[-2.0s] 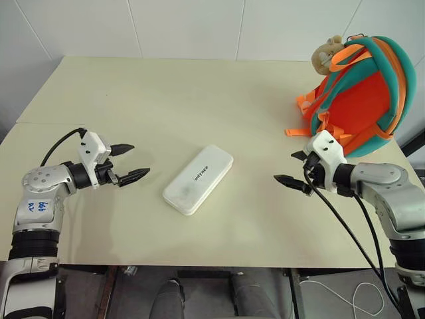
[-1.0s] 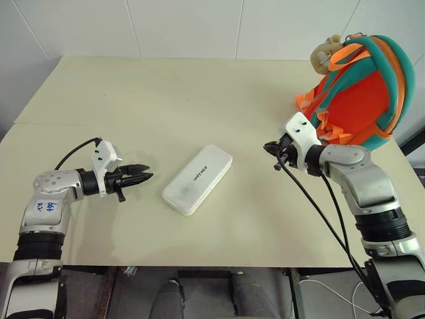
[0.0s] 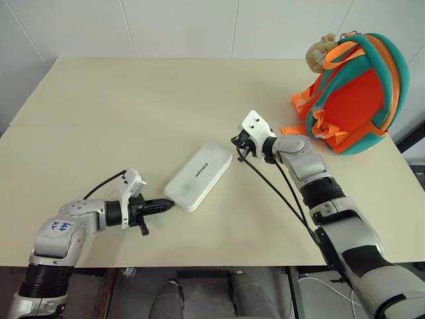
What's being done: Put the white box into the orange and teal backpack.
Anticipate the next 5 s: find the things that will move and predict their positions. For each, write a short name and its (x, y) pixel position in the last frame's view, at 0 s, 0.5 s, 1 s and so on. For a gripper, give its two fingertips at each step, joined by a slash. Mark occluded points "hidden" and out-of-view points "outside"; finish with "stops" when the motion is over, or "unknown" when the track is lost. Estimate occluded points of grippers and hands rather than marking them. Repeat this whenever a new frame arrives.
white box: (199, 177) (199, 169) (199, 173) (204, 181) (216, 189) (228, 197) (235, 201) (235, 202) (236, 202) (237, 202) (240, 203)
orange and teal backpack: (355, 95) (355, 95) (355, 95) (356, 96) (359, 97) (361, 98) (363, 98) (363, 98) (363, 98) (364, 99) (367, 102)
tan plush keychain: (322, 54) (322, 54) (322, 54) (323, 55) (326, 56) (329, 57) (330, 57) (330, 57) (330, 57) (332, 58) (335, 61)
left gripper: (175, 204)/(173, 202) (165, 184)/(164, 183) (161, 179)/(160, 177) (163, 180)/(162, 178) (174, 187)/(173, 185) (185, 194)/(184, 192) (190, 197)/(187, 194) (187, 195)/(183, 190) (185, 193)/(178, 186) (191, 193)/(181, 185) (203, 193)/(193, 187)
right gripper: (230, 140)/(232, 139) (228, 144)/(230, 142) (234, 157)/(235, 156) (243, 175)/(244, 173) (256, 185)/(258, 183) (270, 195)/(271, 193) (279, 199)/(281, 195) (285, 196)/(291, 186) (292, 193)/(301, 178) (289, 191)/(304, 170) (286, 190)/(301, 173)

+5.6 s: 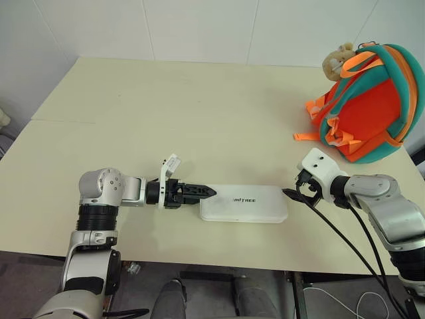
white box: (244, 203) (243, 201) (244, 198) (243, 187) (245, 171) (238, 154) (207, 131) (176, 107) (160, 95) (143, 84) (146, 97)
orange and teal backpack: (371, 105) (371, 105) (370, 104) (367, 101) (363, 97) (351, 96) (313, 103) (275, 110) (261, 127) (264, 136) (264, 137)
tan plush keychain: (340, 64) (340, 64) (339, 63) (335, 60) (330, 57) (315, 58) (269, 73) (222, 88) (207, 116) (213, 137) (217, 141)
left gripper: (216, 193)/(208, 189) (224, 193)/(214, 195) (221, 192)/(216, 194) (218, 183)/(215, 185) (218, 169)/(215, 172) (211, 154)/(208, 158) (183, 132)/(180, 136) (154, 109)/(152, 113) (136, 100)/(133, 105) (115, 95)/(111, 99) (112, 108)/(107, 107)
right gripper: (282, 189)/(297, 175) (282, 188)/(297, 175) (288, 172)/(304, 160) (301, 138)/(318, 128) (311, 106)/(328, 96) (312, 86)/(322, 80) (279, 90)/(287, 89) (246, 95)/(251, 98) (241, 125)/(246, 126) (252, 156)/(257, 156) (255, 160)/(261, 159)

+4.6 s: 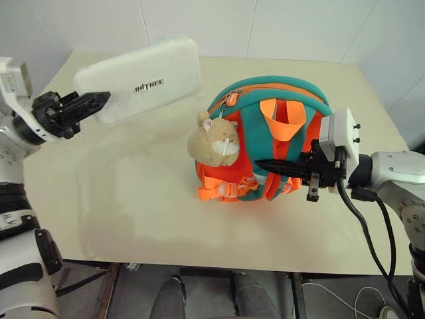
white box: (140, 82) (151, 103) (185, 128) (254, 128) hidden hidden hidden hidden hidden hidden hidden
tan plush keychain: (214, 141) (217, 142) (215, 142) (210, 137) (213, 137) (216, 136) (220, 137) (196, 122) (180, 130) (179, 155) (179, 154)
left gripper: (111, 94)/(107, 98) (118, 113)/(112, 110) (154, 132)/(147, 122) (222, 130)/(218, 120) (221, 140)/(216, 121) (220, 149)/(214, 122) (224, 153)/(217, 127) (199, 127)/(193, 114) (182, 128)/(177, 122) (182, 155)/(174, 145) (182, 157)/(169, 143)
right gripper: (254, 162)/(260, 161) (255, 159)/(260, 159) (253, 158)/(258, 157) (249, 158)/(254, 157) (249, 157)/(254, 157) (248, 157)/(253, 156) (247, 156)/(252, 156) (244, 162)/(249, 161) (242, 165)/(248, 164) (246, 171)/(255, 165) (260, 183)/(274, 167)

